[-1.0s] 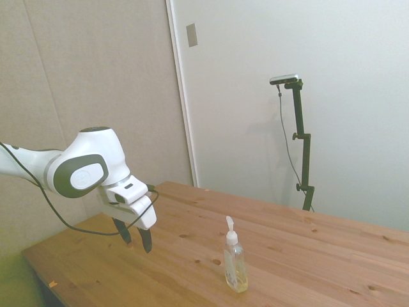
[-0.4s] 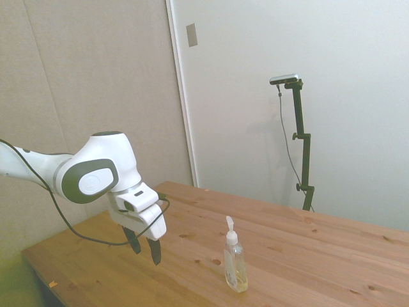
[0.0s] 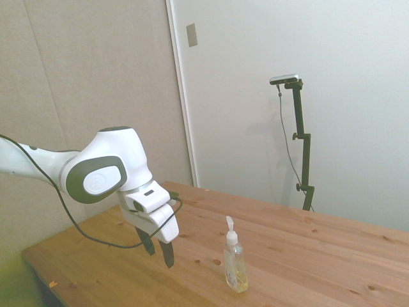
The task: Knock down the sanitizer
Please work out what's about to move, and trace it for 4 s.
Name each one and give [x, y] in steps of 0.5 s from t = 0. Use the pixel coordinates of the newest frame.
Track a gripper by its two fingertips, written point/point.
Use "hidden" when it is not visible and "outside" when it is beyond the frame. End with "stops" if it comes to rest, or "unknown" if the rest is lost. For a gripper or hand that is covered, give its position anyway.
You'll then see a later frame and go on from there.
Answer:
clear sanitizer pump bottle: [235, 261] [235, 261] [235, 261] [251, 266] [267, 271] [280, 275] stops
robot gripper: [151, 255]/[170, 267] [171, 264]/[182, 273] [196, 275]/[199, 278] [217, 266]/[220, 269] [238, 258]/[240, 260] [253, 250]/[256, 252] [244, 244]/[251, 249] [236, 238]/[247, 246] [229, 233]/[243, 243]

